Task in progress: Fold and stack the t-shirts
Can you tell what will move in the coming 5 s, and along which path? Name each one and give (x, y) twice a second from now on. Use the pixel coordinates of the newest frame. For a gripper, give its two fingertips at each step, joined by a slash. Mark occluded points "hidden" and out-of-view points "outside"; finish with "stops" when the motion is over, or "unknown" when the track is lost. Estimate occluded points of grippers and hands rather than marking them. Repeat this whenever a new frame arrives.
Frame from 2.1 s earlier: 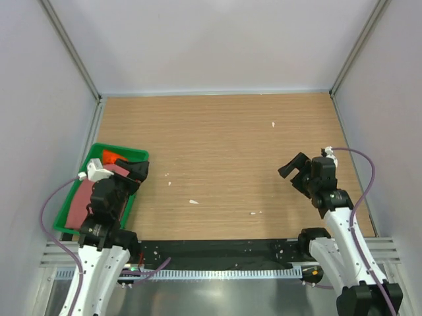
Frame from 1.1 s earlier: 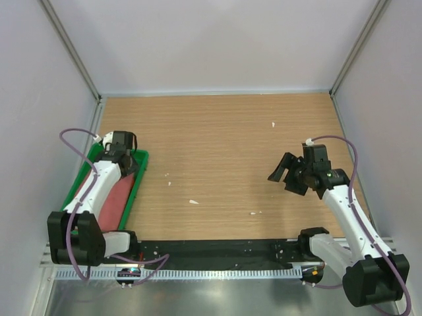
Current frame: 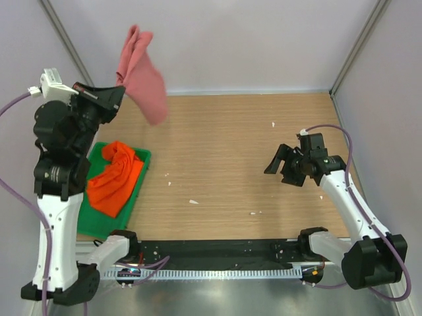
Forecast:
pink t-shirt: (142, 78) (226, 176) (228, 178) (228, 178) (232, 178) (242, 183) (255, 212) (259, 221) (259, 221) (257, 219) (236, 173)
robot's left gripper: (124, 86)/(124, 86) (147, 202)/(157, 190) (199, 191)/(208, 189) (204, 200)/(217, 203) (205, 203)/(205, 203) (206, 168)/(206, 168) (174, 125)/(182, 126) (196, 191)/(210, 195) (213, 217)/(228, 220) (228, 229)/(228, 229) (213, 118)/(213, 118)
robot's right gripper: (265, 172)/(282, 180) (266, 182)/(280, 189) (252, 194)/(260, 198) (252, 201)/(259, 205) (256, 200)/(256, 200) (274, 166)/(274, 166) (272, 133)/(285, 134) (252, 190)/(267, 191) (251, 242)/(261, 243) (253, 238)/(254, 238) (258, 181)/(258, 181)

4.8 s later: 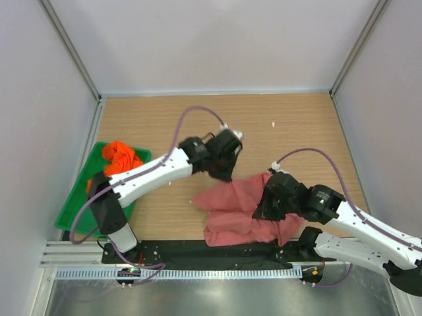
pink t-shirt: (249, 211) (215, 114) (195, 169) (192, 179) (189, 189) (187, 197) (201, 185) (211, 176) stops
robot's left gripper: (229, 181)/(229, 181) (189, 58)/(189, 58) (181, 98)/(183, 98) (152, 138)/(171, 139) (160, 190)/(179, 188) (178, 188)/(182, 187) (188, 166)/(202, 165) (168, 206)/(182, 204) (165, 234)/(174, 231) (172, 235)/(181, 232) (178, 232)/(178, 232)
robot's right gripper: (254, 217)/(254, 217) (264, 127)/(264, 127) (193, 235)/(195, 233) (217, 189)/(231, 190) (212, 192)/(219, 192) (218, 192)/(222, 191) (257, 176)/(263, 176) (253, 169)/(263, 168) (246, 179)/(256, 178) (245, 179)/(254, 178) (242, 176)/(252, 175)

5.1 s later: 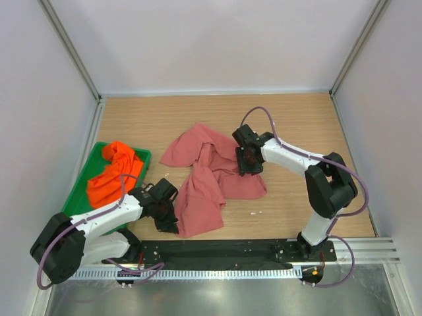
robot's right gripper: (243, 175)/(252, 174) (244, 166)/(253, 170) (250, 166)/(256, 170) (248, 171)/(251, 175) (248, 185)/(248, 186) (244, 176)/(252, 177) (238, 170)/(245, 168) (239, 171)/(247, 167) (242, 174)/(249, 171) (245, 175)/(251, 173) (245, 177)/(250, 176)

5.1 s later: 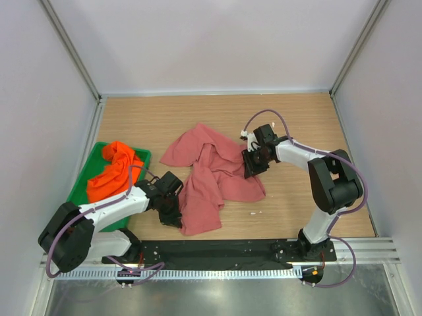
pink t-shirt: (212, 176) (215, 169) (215, 145) (214, 136) (215, 148) (220, 179) (228, 191) (228, 179) (229, 166) stops
robot's left gripper: (181, 226)/(181, 226) (183, 208)/(183, 208) (166, 121)/(166, 121) (112, 57)/(112, 57) (34, 73)/(34, 73) (180, 27)/(180, 27) (200, 112)/(200, 112) (189, 76)/(189, 76) (189, 88)/(189, 88) (179, 96)/(179, 96) (173, 120)/(173, 120)
robot's right gripper: (245, 177)/(249, 176) (252, 167)/(252, 167) (270, 118)/(270, 118) (328, 74)/(328, 74) (409, 100)/(409, 100) (331, 100)/(331, 100) (318, 143)/(318, 143) (312, 117)/(312, 117) (307, 121)/(307, 121) (308, 128)/(309, 128) (309, 140)/(309, 140)

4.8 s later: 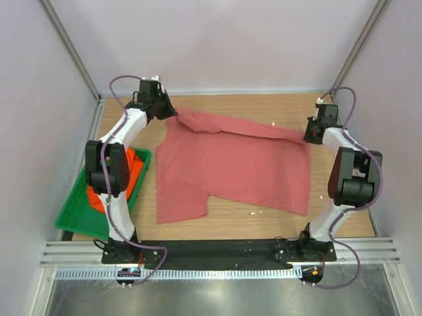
robot's left gripper: (176, 113)/(176, 113) (171, 119)/(171, 119) (171, 137)/(171, 136) (161, 125)/(171, 120) (168, 123)/(174, 120) (172, 122)/(177, 118) (175, 118)/(179, 115) (176, 122)/(179, 119) (173, 121)/(177, 118) stops
robot's right gripper: (307, 140)/(308, 140) (310, 139)/(310, 140) (308, 146)/(312, 147) (304, 145)/(318, 151) (306, 143)/(319, 150) (301, 139)/(308, 143) (301, 139)/(308, 143) (306, 134)/(313, 138) (303, 134)/(311, 138) stops

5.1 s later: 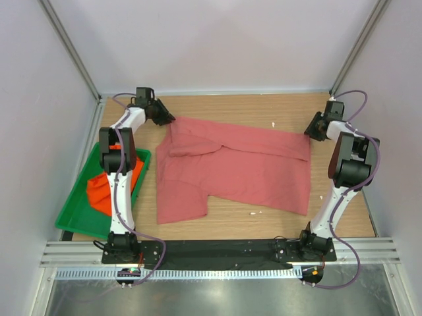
robot's left gripper: (172, 121)/(174, 118) (173, 116)/(173, 116) (164, 119)/(175, 110) (167, 142)/(180, 134) (173, 152)/(183, 145) (183, 147)/(184, 146) (188, 127)/(188, 127) (192, 122)/(192, 122) (192, 120)/(192, 120) (191, 124)/(191, 124) (189, 123)/(189, 123)
robot's right gripper: (305, 133)/(310, 136) (308, 133)/(308, 133) (311, 125)/(317, 129) (244, 124)/(256, 128) (216, 143)/(226, 147) (211, 145)/(220, 149) (211, 149)/(216, 152) (210, 149)/(213, 150) (209, 143)/(213, 146) (209, 132)/(215, 135) (210, 144)/(213, 145)

